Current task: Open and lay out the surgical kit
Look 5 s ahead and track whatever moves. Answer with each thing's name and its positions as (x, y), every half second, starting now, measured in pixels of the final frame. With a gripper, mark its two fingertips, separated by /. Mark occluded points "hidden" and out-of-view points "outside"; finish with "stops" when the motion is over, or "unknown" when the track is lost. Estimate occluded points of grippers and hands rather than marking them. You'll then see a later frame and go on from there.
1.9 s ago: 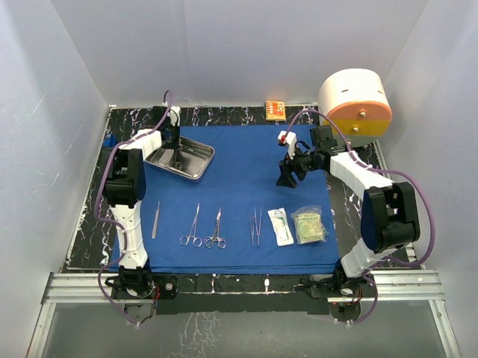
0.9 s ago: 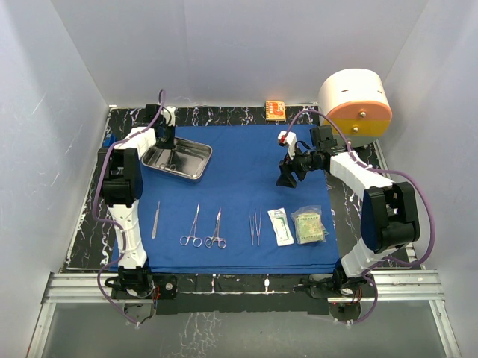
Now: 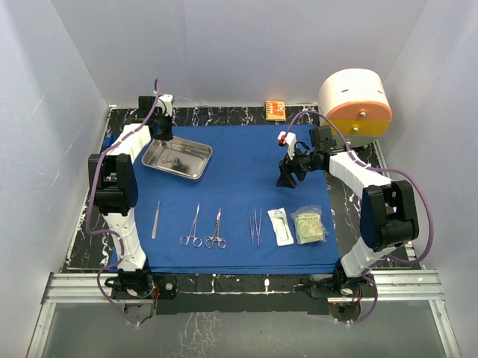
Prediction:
ring-handled surgical scissors: (170, 156) (170, 158) (172, 153) (172, 153) (172, 154) (172, 155) (171, 155) (167, 146) (172, 150) (184, 204) (188, 227)
robot's left gripper: (171, 136)/(172, 137) (173, 140)/(174, 140) (175, 135)/(176, 135) (176, 135)/(177, 135) (173, 147)/(179, 147) (174, 146)/(177, 147) (174, 141)/(176, 141) (173, 140)/(175, 141) (177, 126)/(179, 127) (194, 201)/(196, 201) (196, 214)/(198, 214)

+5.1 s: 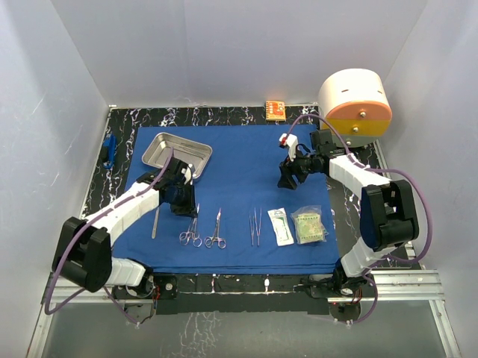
robot's left gripper: (195, 216)/(197, 215) (196, 218)/(198, 218) (195, 218)/(197, 218) (196, 219)/(198, 219) (196, 219)/(198, 219) (195, 218)/(197, 218) (195, 217)/(197, 217) (195, 217)/(198, 217) (194, 216)/(198, 217) (192, 218)/(198, 218) (194, 202)/(203, 204)

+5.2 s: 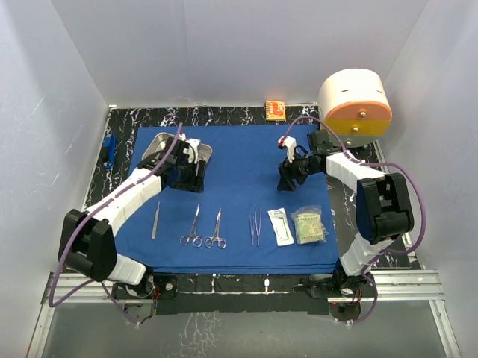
robot's left gripper: (188, 187)/(202, 189) (165, 159)/(192, 164) (163, 152)/(188, 155) (175, 148)/(198, 152) (174, 150)/(197, 153) (173, 149)/(196, 152) (175, 147)/(198, 150) (175, 147)/(198, 149) (173, 151)/(195, 153) stops
robot's right gripper: (277, 188)/(284, 179) (277, 166)/(290, 149) (277, 171)/(291, 154) (277, 171)/(290, 155) (277, 172)/(290, 157) (276, 174)/(289, 159) (276, 175)/(288, 161) stops

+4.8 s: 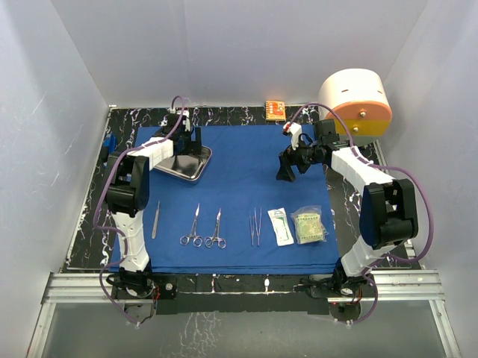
robot's left gripper: (175, 151)/(198, 151) (172, 152)/(194, 149) (171, 156)/(193, 153) (179, 144)/(200, 149) (185, 139)/(196, 154) (193, 147)/(196, 164) (196, 146)/(196, 165) (197, 147)/(196, 165) (196, 153)/(194, 170) (195, 153)/(195, 169) (168, 122)/(178, 136)
robot's right gripper: (276, 177)/(288, 164) (276, 178)/(288, 165) (276, 178)/(288, 166) (275, 179)/(286, 167) (275, 179)/(286, 168) (276, 181)/(286, 170) (276, 184)/(286, 173) (276, 184)/(286, 174) (276, 186)/(286, 176) (276, 184)/(286, 175) (263, 170)/(272, 159)

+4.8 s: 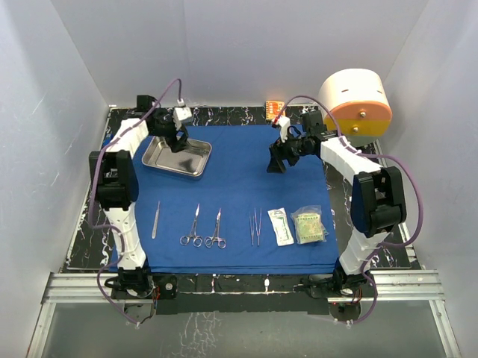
stainless steel tray: (177, 155) (177, 155) (176, 155) (182, 158) (193, 156) (204, 155) (209, 157) stops
robot's left gripper: (186, 132)/(192, 148) (145, 128)/(159, 136) (148, 141)/(155, 144) (158, 152)/(159, 153) (168, 151)/(169, 151) (178, 150)/(180, 149) (185, 152)/(187, 152) stops
robot's right gripper: (267, 170)/(277, 159) (260, 171)/(269, 159) (257, 174)/(265, 163) (246, 172)/(254, 160) (223, 168)/(229, 157) (211, 163)/(220, 153) (215, 158)/(226, 146) (217, 161)/(230, 147) (214, 164)/(228, 151) (212, 162)/(226, 151) (213, 159)/(221, 152)

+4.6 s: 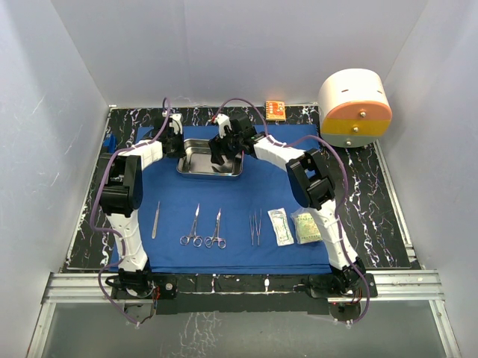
robot's left gripper: (185, 154)/(187, 154) (185, 155)/(187, 155) (185, 155)/(187, 155) (186, 156)/(189, 156) (186, 157)/(189, 156) (186, 157)/(190, 156) (187, 155)/(191, 154) (187, 154)/(192, 152) (187, 152)/(195, 150) stops
robot's right gripper: (213, 161)/(224, 151) (213, 159)/(220, 153) (211, 159)/(216, 154) (208, 159)/(211, 157) (206, 163)/(207, 161) (205, 165)/(206, 163) (205, 166)/(206, 164) (204, 166)/(206, 162) (201, 165)/(206, 157) (200, 164)/(206, 153) (204, 166)/(209, 155)

